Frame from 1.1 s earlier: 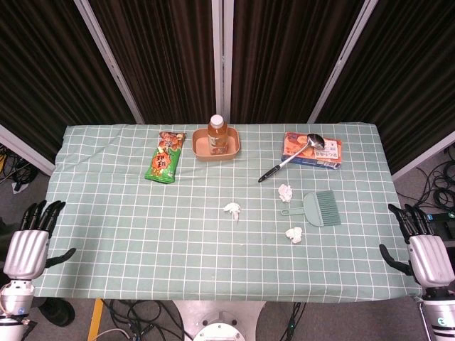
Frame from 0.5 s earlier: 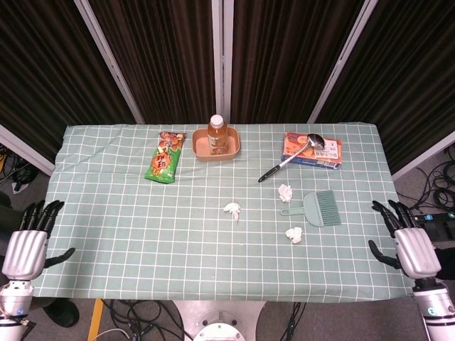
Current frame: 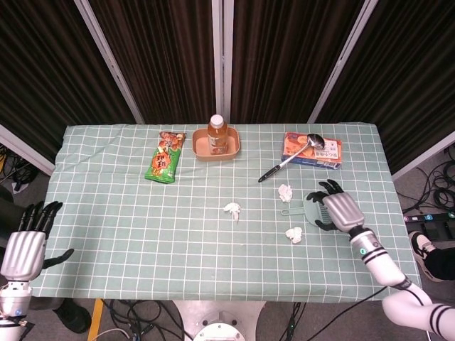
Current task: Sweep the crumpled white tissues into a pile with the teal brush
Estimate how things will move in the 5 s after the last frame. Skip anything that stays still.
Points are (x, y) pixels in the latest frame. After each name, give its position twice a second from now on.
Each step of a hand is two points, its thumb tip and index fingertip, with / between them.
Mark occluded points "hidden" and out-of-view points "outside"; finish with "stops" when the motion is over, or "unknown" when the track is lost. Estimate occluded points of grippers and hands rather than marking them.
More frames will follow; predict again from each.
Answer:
teal hand brush: (316, 209) (316, 209) (316, 209) (321, 214) (328, 222) (305, 237) (265, 223) (243, 210) (264, 197) (290, 193) (265, 200)
crumpled white tissue: (294, 234) (294, 234) (294, 234) (294, 234) (294, 234) (294, 234) hidden hidden (237, 213) stops
right robot hand: (316, 221)/(307, 198) (301, 217)/(293, 200) (295, 217)/(289, 204) (300, 218)/(296, 207) (311, 220)/(309, 210) (293, 231)/(293, 221) (252, 218)/(252, 209) (228, 207)/(229, 197) (248, 196)/(248, 186) (275, 190)/(274, 180) (253, 197)/(251, 187)

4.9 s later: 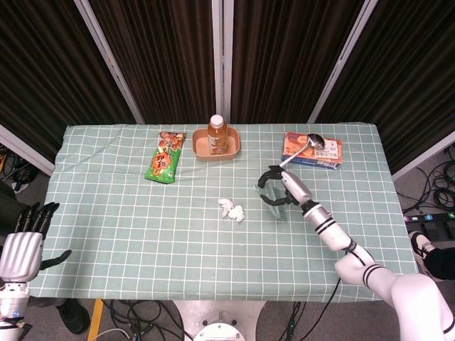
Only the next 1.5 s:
teal hand brush: (273, 200) (244, 202) (263, 202) (302, 201)
crumpled white tissue: (226, 206) (222, 206) (215, 206) (215, 206)
crumpled white tissue: (237, 213) (234, 216) (230, 220) (230, 220)
right robot hand: (261, 195)/(259, 185) (232, 199)/(229, 190) (248, 201)/(246, 191) (283, 204)/(280, 194)

